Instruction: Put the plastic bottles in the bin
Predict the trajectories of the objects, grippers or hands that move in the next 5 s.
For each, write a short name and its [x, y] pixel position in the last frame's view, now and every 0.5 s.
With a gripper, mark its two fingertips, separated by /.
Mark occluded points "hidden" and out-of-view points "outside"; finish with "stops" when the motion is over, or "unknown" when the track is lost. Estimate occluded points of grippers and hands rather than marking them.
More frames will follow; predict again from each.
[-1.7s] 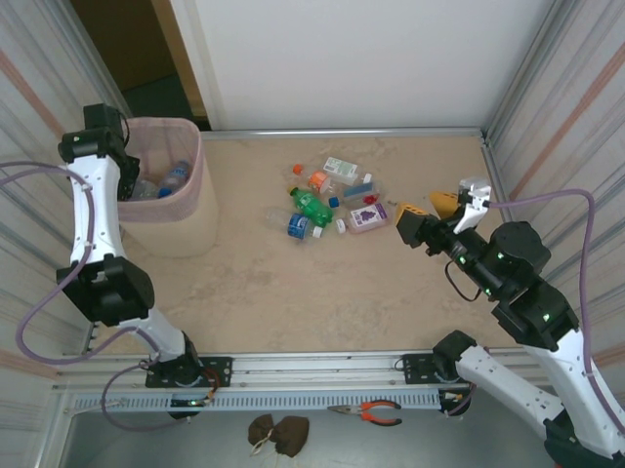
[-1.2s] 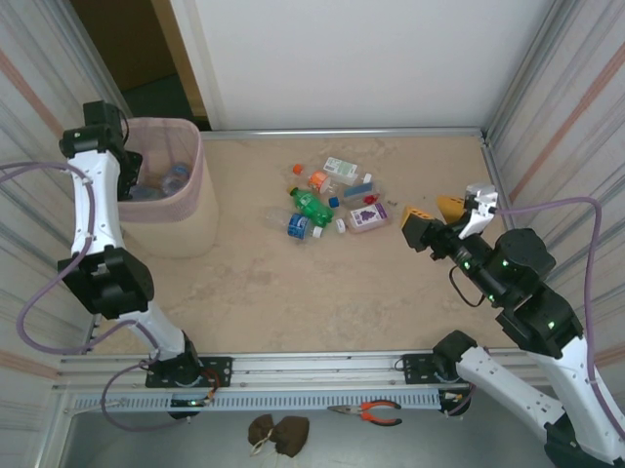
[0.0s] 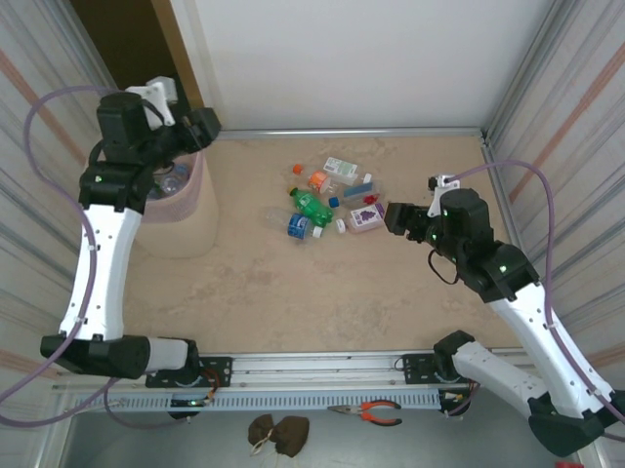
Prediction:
clear water bottle with blue label and white cap: [292, 223] [292, 223] [292, 223] [292, 223] [291, 225] [290, 226] [291, 214] [285, 198] [237, 167] [182, 136] [162, 150]
robot's left gripper: [197, 123]/[217, 117] [301, 176]/[311, 193] [307, 214]/[304, 240] [304, 213]/[299, 239] [305, 217]/[301, 242] [304, 225]/[300, 245] [305, 214]/[303, 234] [302, 193]/[305, 215] [252, 142]/[266, 161] [172, 115]/[195, 125] [161, 139]/[180, 139]
robot's right gripper: [392, 207]/[421, 209] [393, 206]/[420, 213] [396, 208]/[423, 215] [397, 207]/[424, 214] [398, 211]/[425, 219] [400, 212]/[427, 220] [405, 211]/[431, 219] [410, 215]/[436, 224] [410, 208]/[437, 218] [405, 203]/[432, 213] [403, 202]/[430, 211]

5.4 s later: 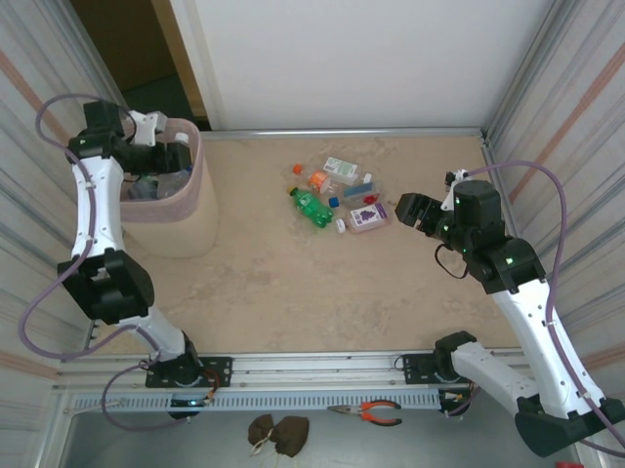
clear water bottle with blue label and white cap: [173, 167] [174, 179] [180, 181] stops
grape juice bottle with purple label: [365, 218] [365, 218] [365, 218] [365, 218] [365, 218] [365, 218] [364, 218] [364, 218] [368, 223] [377, 212] [378, 183]
robot's left gripper: [174, 161]/[191, 159] [176, 172]/[196, 168] [164, 155]/[188, 151] [166, 138]/[189, 139] [223, 150]/[243, 162] [243, 172]/[261, 186] [241, 173]/[259, 188] [241, 173]/[259, 189] [243, 175]/[261, 189] [253, 176]/[268, 190] [264, 166]/[277, 179]
robot's right gripper: [403, 202]/[430, 211] [403, 201]/[429, 211] [402, 201]/[428, 211] [399, 192]/[426, 204] [397, 192]/[418, 214] [378, 205]/[392, 227] [362, 203]/[374, 223] [360, 208]/[372, 227] [366, 214]/[378, 231] [373, 200]/[389, 215] [365, 176]/[384, 179]

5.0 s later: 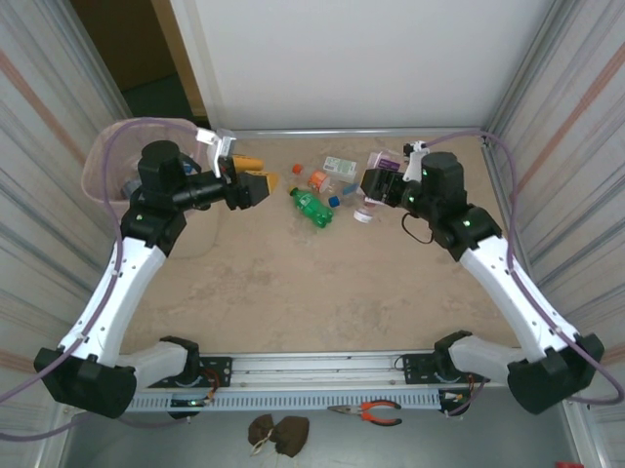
grape juice bottle with purple label: [378, 183] [355, 198] [344, 218] [339, 218] [335, 214] [321, 193] [226, 137] [160, 132] [137, 155] [129, 172] [131, 174]
robot's left gripper: [264, 166]/[277, 179] [312, 192]/[309, 228] [334, 209]/[324, 251] [342, 219]/[333, 254] [341, 220]/[334, 252] [317, 192]/[319, 222] [215, 139]/[237, 159] [140, 137]/[167, 148] [112, 159]/[138, 166] [114, 171]/[139, 177] [117, 171]/[146, 176]
robot's right gripper: [365, 176]/[385, 179] [345, 211]/[356, 188] [337, 240]/[341, 207] [333, 242]/[336, 208] [332, 244]/[337, 204] [345, 239]/[358, 194] [349, 235]/[367, 194] [344, 233]/[363, 194] [342, 237]/[360, 198] [342, 234]/[359, 196] [346, 234]/[363, 196]

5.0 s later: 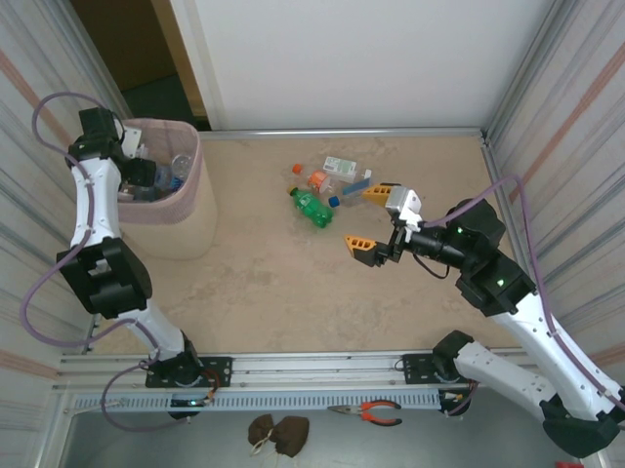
robot's left gripper: [117, 171]/[147, 176] [116, 156]/[149, 161] [169, 145]/[186, 150] [171, 175]/[183, 178] [165, 176]/[183, 179] [164, 156]/[183, 160] [204, 168]/[219, 175] [252, 195]/[263, 206] stops
robot's right gripper: [347, 234]/[364, 196] [349, 235]/[367, 197] [349, 239]/[366, 201] [350, 241]/[367, 203] [346, 229]/[365, 194] [358, 179]/[386, 169] [369, 172]/[395, 178] [315, 185]/[338, 181] [292, 198]/[311, 188] [292, 218]/[309, 206] [293, 224]/[307, 214]

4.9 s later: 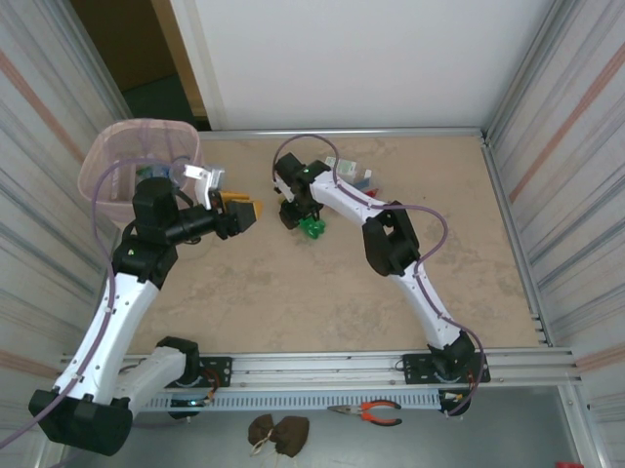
green soda bottle: [304, 215] [314, 209] [336, 198] [355, 190] [350, 192] [349, 195] [345, 194] [295, 161] [190, 132] [130, 159] [118, 175]
robot's left gripper: [250, 199]/[261, 206] [252, 188]/[263, 195] [286, 183]/[294, 201] [323, 193]/[327, 225] [354, 203]/[354, 239] [357, 208]/[357, 236] [352, 208]/[354, 234] [300, 175]/[314, 193] [199, 156]/[221, 150] [142, 179]/[153, 157] [139, 187]/[137, 163]
robot's right gripper: [292, 223]/[306, 212] [299, 213]/[315, 203] [317, 201]/[336, 190] [340, 192]/[356, 175] [335, 199]/[345, 176] [334, 202]/[343, 179] [333, 201]/[348, 170] [357, 194]/[383, 167] [358, 190]/[386, 166] stops

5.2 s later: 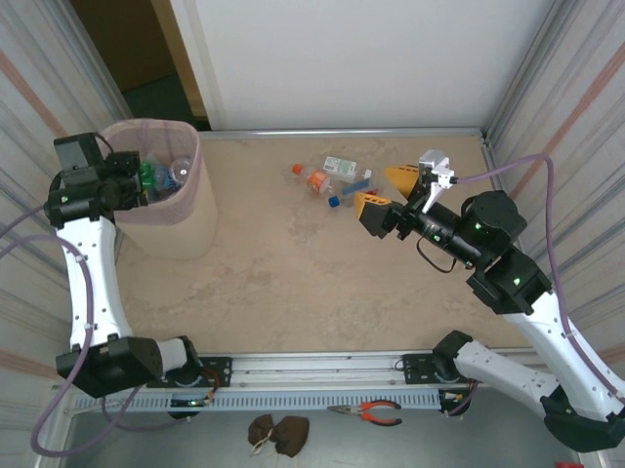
green soda bottle: [122, 179] [146, 189] [149, 189] [150, 189] hidden [150, 189] stops
square clear bottle with blue cap: [355, 192] [355, 192] [355, 192] [355, 192] [355, 192] [355, 192] [355, 192] [355, 193] [358, 200] [361, 212] [364, 221]
robot's left gripper: [143, 187]/[139, 163] [147, 184]/[141, 153] [141, 161]/[137, 132] [183, 126]/[196, 108] [210, 152]/[234, 151] [220, 188]/[243, 196] [218, 193]/[241, 204] [220, 195]/[242, 206] [233, 213]/[250, 219] [253, 248]/[264, 243] [252, 247]/[260, 239]
robot's right gripper: [360, 194]/[387, 172] [363, 194]/[390, 172] [365, 194]/[393, 173] [359, 185]/[391, 173] [372, 173]/[402, 185] [366, 164]/[390, 183] [361, 172]/[380, 189] [362, 176]/[377, 193] [361, 184]/[375, 200] [367, 198]/[378, 212] [369, 209]/[381, 223]

